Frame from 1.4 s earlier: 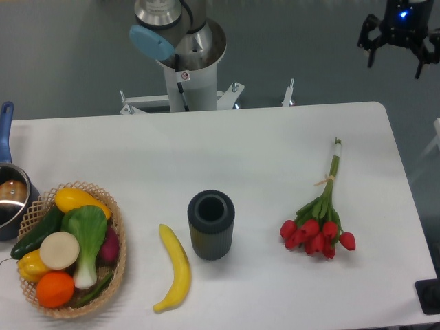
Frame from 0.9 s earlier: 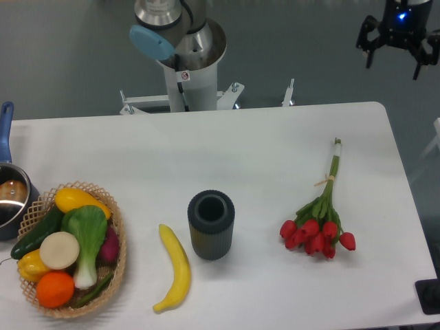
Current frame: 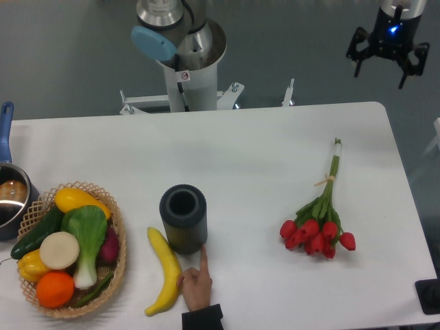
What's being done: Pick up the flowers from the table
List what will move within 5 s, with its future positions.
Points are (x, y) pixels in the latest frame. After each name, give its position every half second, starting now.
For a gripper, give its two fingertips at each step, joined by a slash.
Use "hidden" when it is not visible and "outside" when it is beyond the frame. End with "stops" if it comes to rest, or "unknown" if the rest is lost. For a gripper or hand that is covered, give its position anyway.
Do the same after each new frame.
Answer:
gripper: (397, 86)/(356, 76) (381, 114)/(343, 103) (379, 147)/(342, 134) (372, 166)/(337, 152) (365, 185)/(331, 170) (354, 190)/(322, 175) (349, 197)/(317, 181) (344, 198)/(322, 187) (344, 199)/(322, 187) (342, 198)/(321, 187) (335, 198)/(324, 192)

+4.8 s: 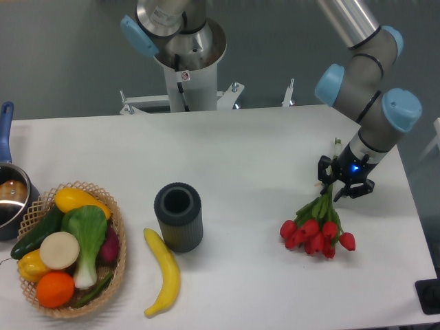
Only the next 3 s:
bunch of red tulips: (320, 220) (323, 220) (326, 220) (335, 216) (352, 210) (370, 201) (379, 187)
gripper: (336, 199)/(322, 191) (334, 197)/(326, 193) (341, 194)/(334, 190) (350, 187)/(342, 183) (370, 175)/(360, 172) (374, 169)/(363, 166) (378, 159)/(367, 156)

